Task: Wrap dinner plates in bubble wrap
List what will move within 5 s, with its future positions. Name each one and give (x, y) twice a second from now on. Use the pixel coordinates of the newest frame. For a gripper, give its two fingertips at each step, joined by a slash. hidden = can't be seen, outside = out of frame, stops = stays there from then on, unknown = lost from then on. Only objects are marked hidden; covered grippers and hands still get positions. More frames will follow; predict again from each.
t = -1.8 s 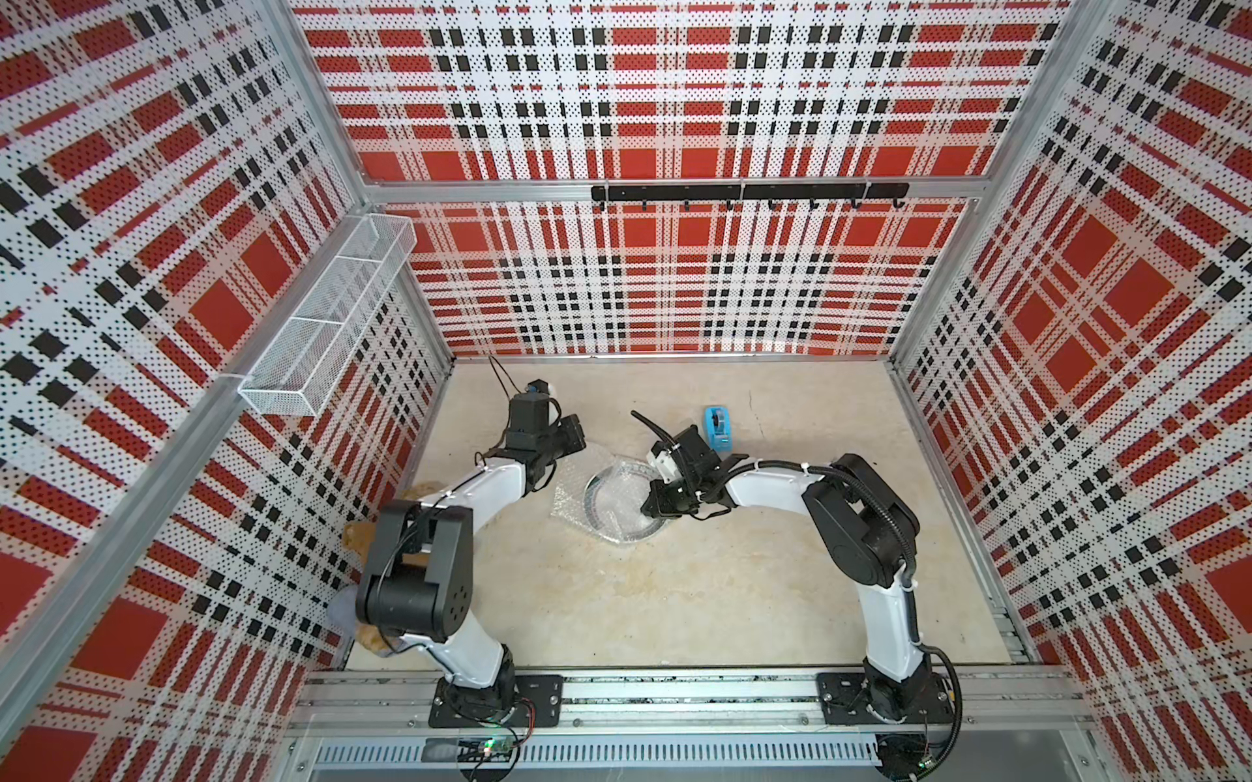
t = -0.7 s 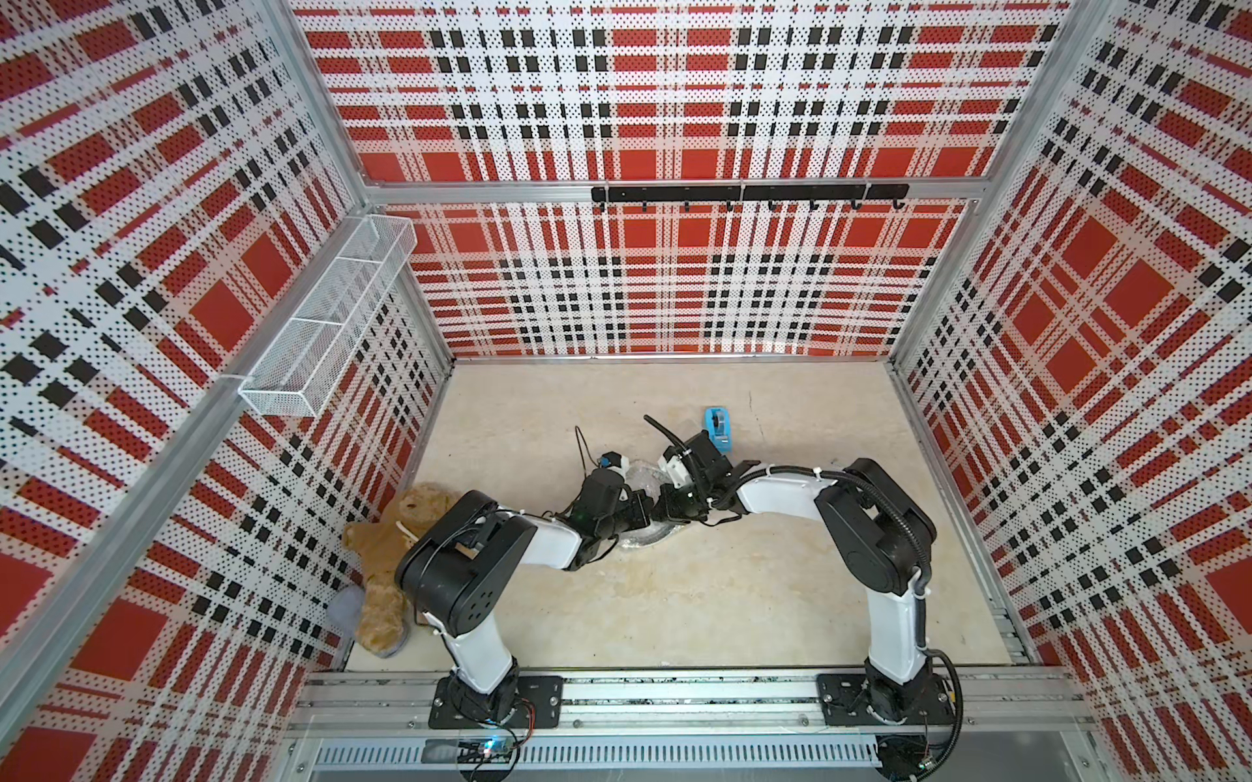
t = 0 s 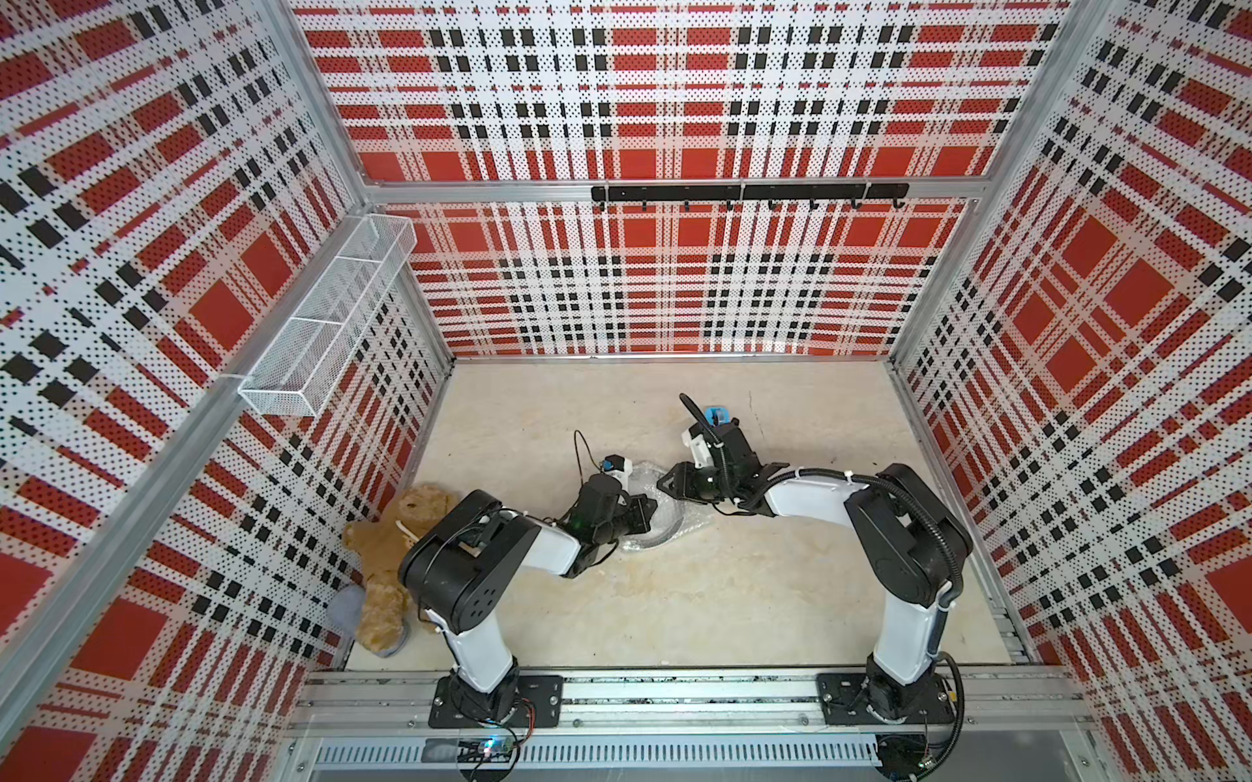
grey dinner plate: (646, 506) (646, 506) (647, 510) (649, 510) (645, 512) (644, 512) (649, 511) (653, 512) (664, 511) stops
clear bubble wrap sheet: (648, 504) (649, 506) (651, 510) (653, 510) (650, 512) (650, 512) (654, 511) (659, 512) (669, 511) (678, 509) (680, 508)
robot's left gripper: (656, 505)/(657, 505) (657, 506)/(658, 506) (651, 510)/(669, 510) (652, 501)/(663, 499) (589, 462)/(615, 454) (618, 468)/(633, 463) (638, 508)/(648, 507) (645, 513)/(659, 512) (658, 514)/(664, 514) (667, 510)/(673, 511) (669, 508)/(675, 508)
robot's right gripper: (657, 486)/(668, 489) (645, 492)/(657, 492) (654, 499)/(655, 499) (655, 500)/(657, 501) (656, 500)/(658, 500) (657, 500)/(659, 500) (659, 499)/(660, 499) (659, 500)/(660, 500) (671, 494)/(673, 494) (689, 481)/(701, 482) (733, 418)/(757, 425)

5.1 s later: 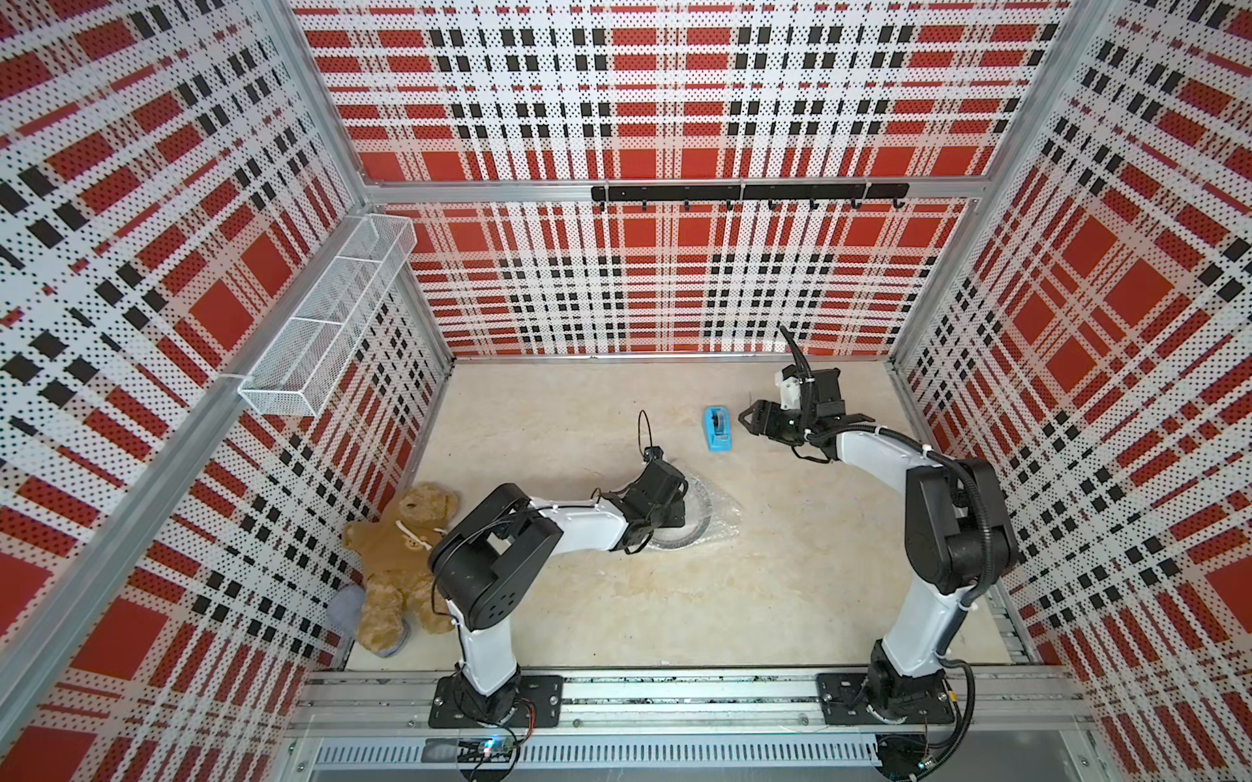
robot's right gripper: (738, 418)/(762, 425) (728, 441)/(748, 443) (721, 449)/(743, 450) (720, 448)/(737, 449) (717, 452)/(731, 453) (718, 455)/(725, 455) (723, 458)/(724, 458) (724, 439)/(725, 439) (720, 426)/(721, 426) stops

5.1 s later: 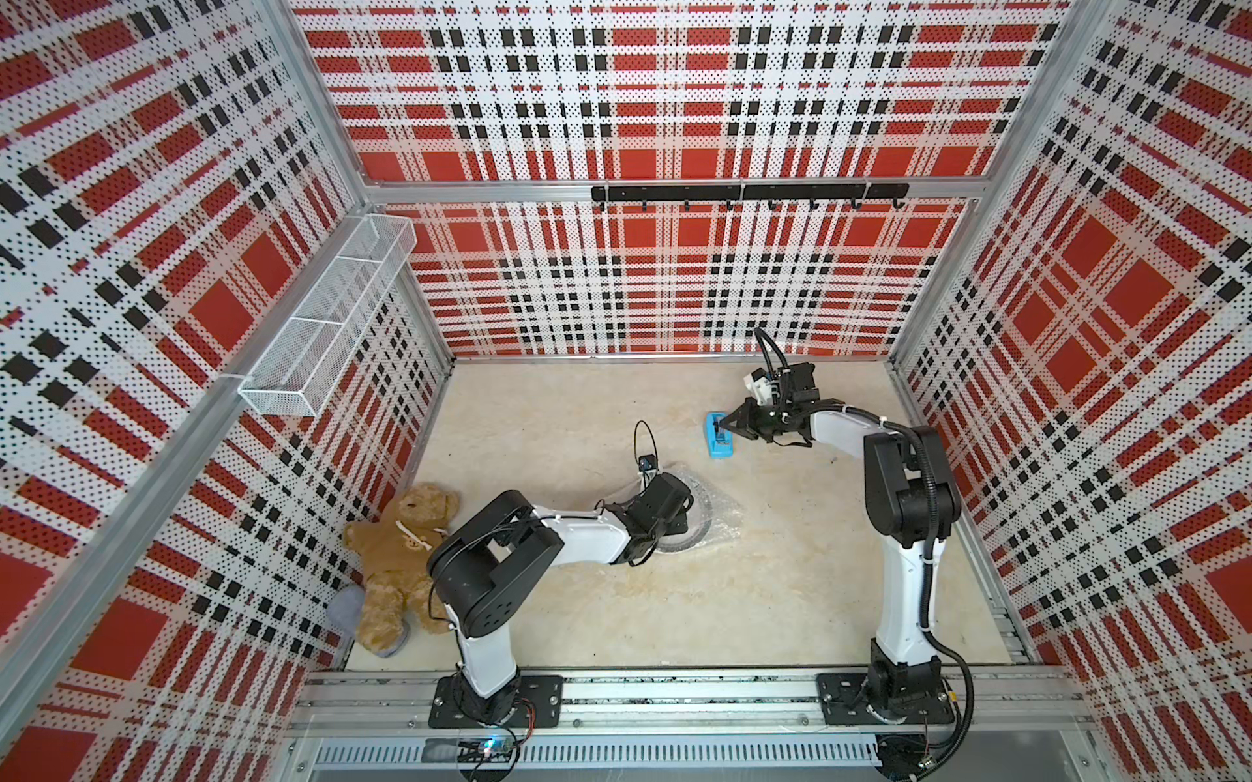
robot's right gripper: (722, 423)/(723, 423) (723, 409)/(724, 410) (723, 400)/(724, 401) (721, 396)/(722, 396) (717, 404)/(717, 404) (716, 393)/(717, 394) (710, 384)/(711, 384) (714, 376)/(715, 376) (713, 369)/(714, 370) (707, 411)/(708, 411) (715, 481)/(716, 481)

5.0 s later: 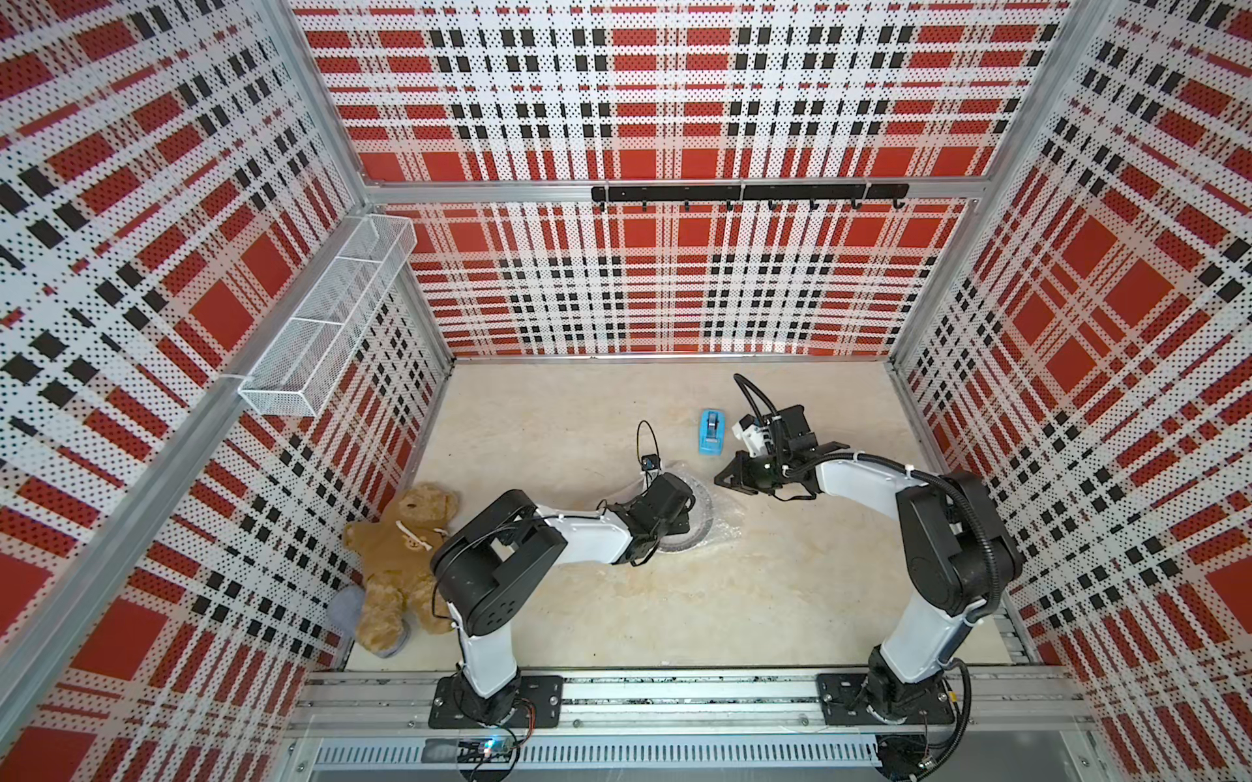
robot's right gripper: (715, 481)/(716, 481) (714, 501)/(715, 501) (710, 492)/(733, 497) (714, 502)/(744, 513) (713, 451)/(733, 456) (707, 445)/(723, 449) stops

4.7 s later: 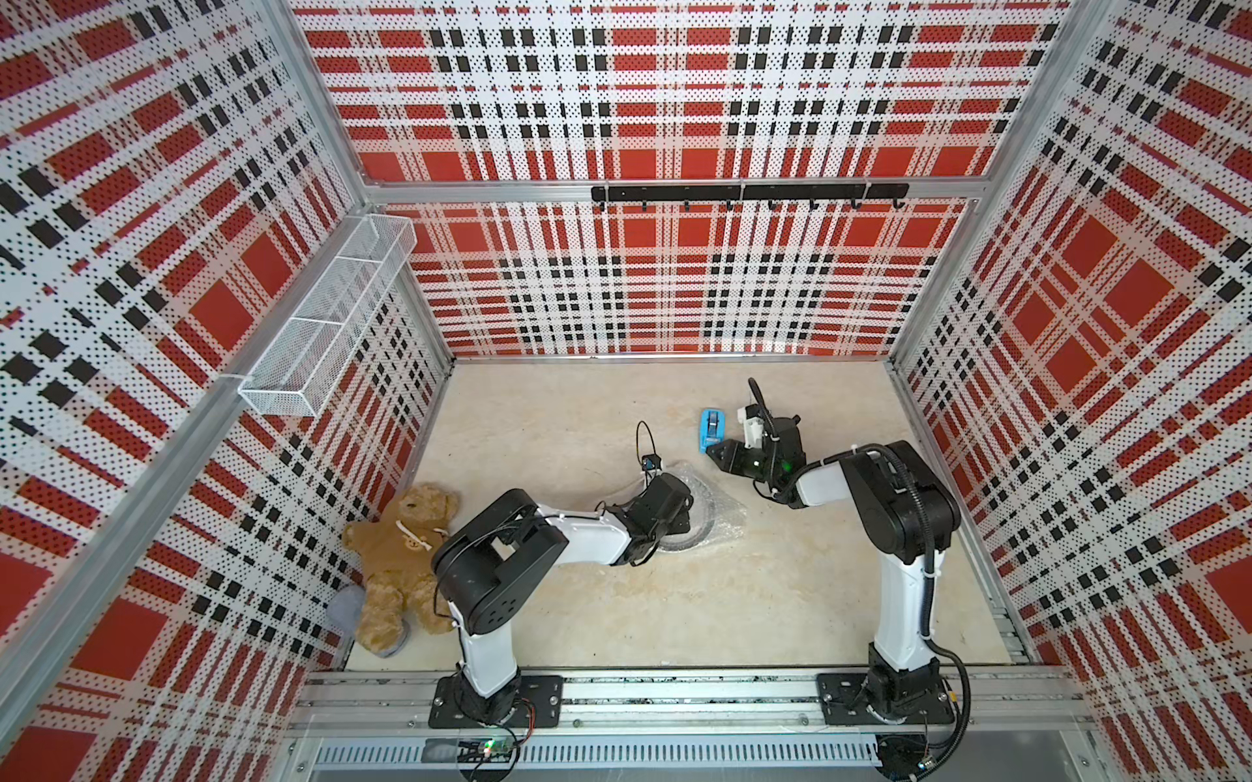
robot's right gripper: (708, 449)/(716, 451) (711, 449)/(717, 450) (714, 449)/(715, 450) (714, 457)/(715, 458) (723, 447)/(724, 447) (750, 430)/(751, 430) (734, 481)/(735, 480) (702, 500)/(703, 500) (687, 493)/(689, 493) (677, 490)/(686, 492) (678, 472)/(695, 476)

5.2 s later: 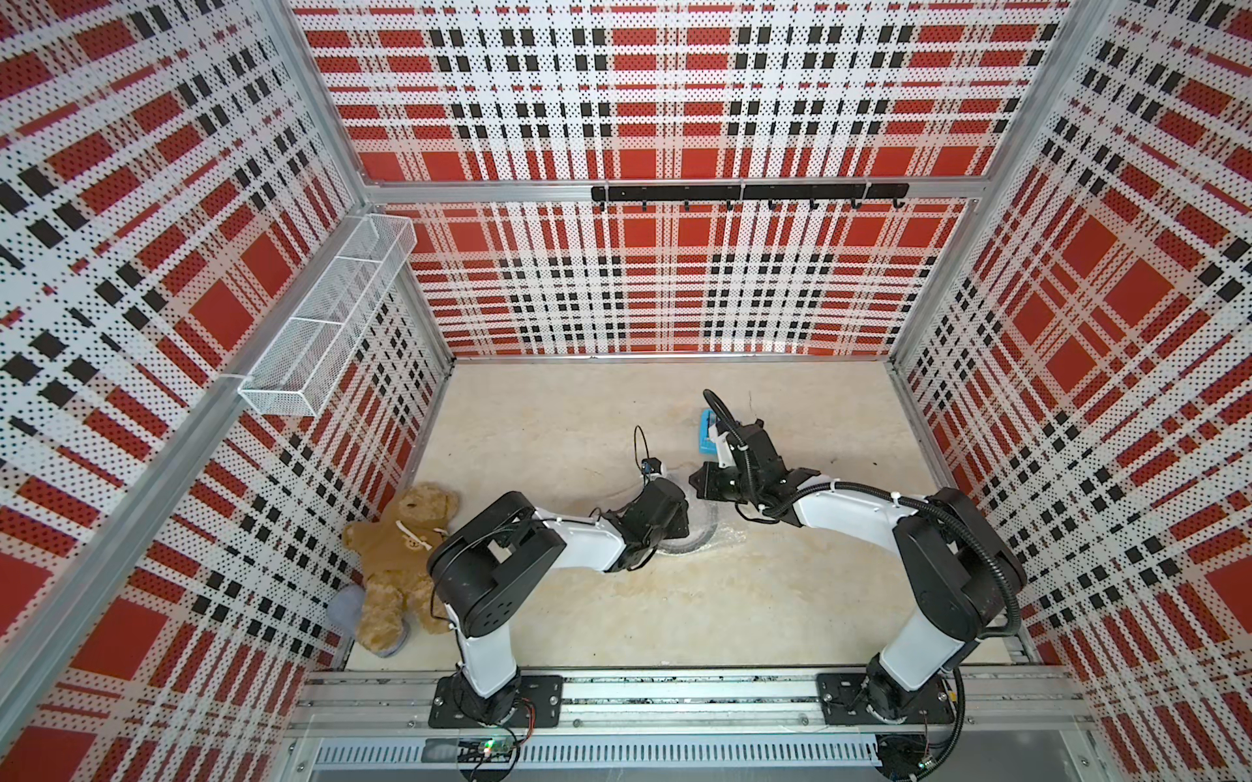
robot's right gripper: (689, 481)/(691, 481) (696, 527)/(698, 527) (703, 523)/(704, 523) (706, 529)/(707, 529) (698, 528)/(699, 528) (684, 515)/(685, 515) (675, 499)/(676, 499) (669, 506)/(670, 506) (670, 502)/(671, 502) (672, 473)/(673, 474) (680, 461)/(681, 461)

